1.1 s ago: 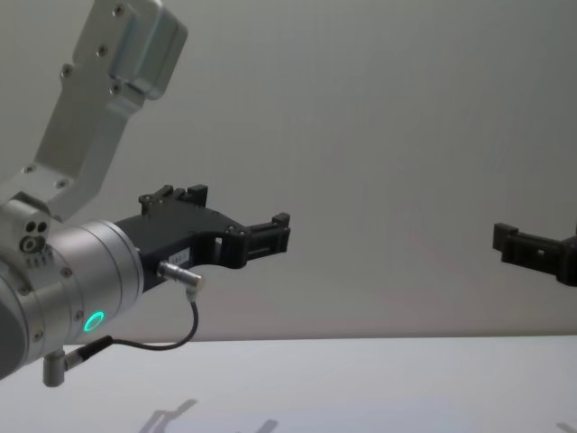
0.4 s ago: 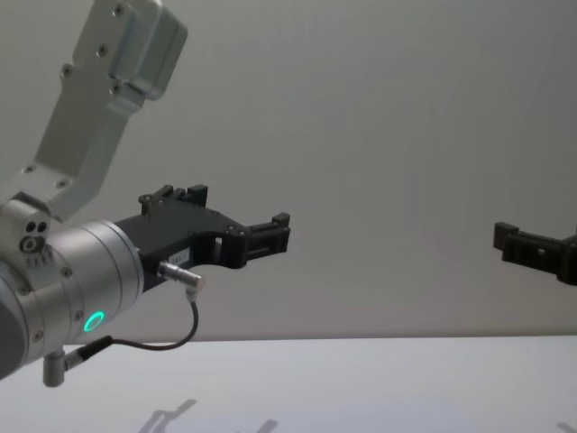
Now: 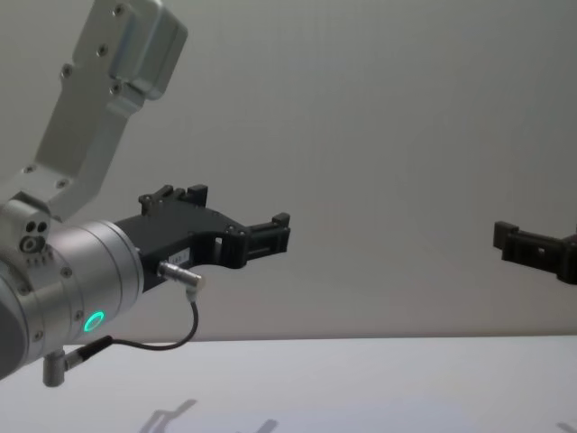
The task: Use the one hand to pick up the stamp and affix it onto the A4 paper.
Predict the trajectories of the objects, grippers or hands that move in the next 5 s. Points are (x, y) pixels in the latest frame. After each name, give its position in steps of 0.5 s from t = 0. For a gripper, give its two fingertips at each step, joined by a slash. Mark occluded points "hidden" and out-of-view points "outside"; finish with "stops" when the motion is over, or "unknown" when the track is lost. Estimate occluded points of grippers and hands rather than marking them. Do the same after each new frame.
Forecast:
right gripper: (500, 234)/(575, 215) (531, 269)/(575, 250) (573, 316)/(575, 299) outside outside outside outside outside outside outside (422, 353)/(444, 343)

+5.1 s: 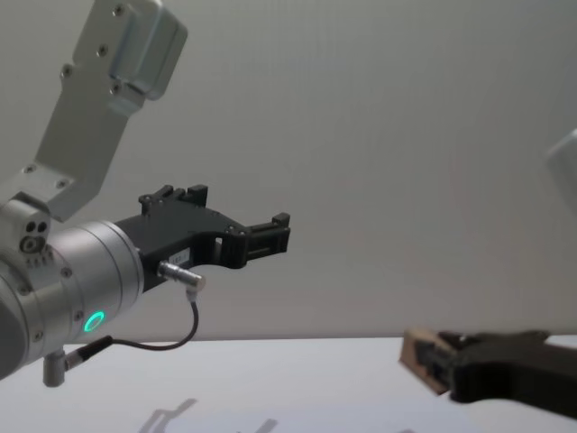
wooden stamp: (430, 360) (382, 400) (371, 422) (370, 416) (376, 367) (422, 299) (532, 355) hidden hidden hidden hidden
right gripper: (422, 353)/(444, 343) (373, 393)/(394, 383) (362, 416)/(383, 406) (360, 410)/(381, 400) (367, 359)/(387, 350) (414, 290)/(436, 281) (526, 346)/(549, 337) outside outside outside outside

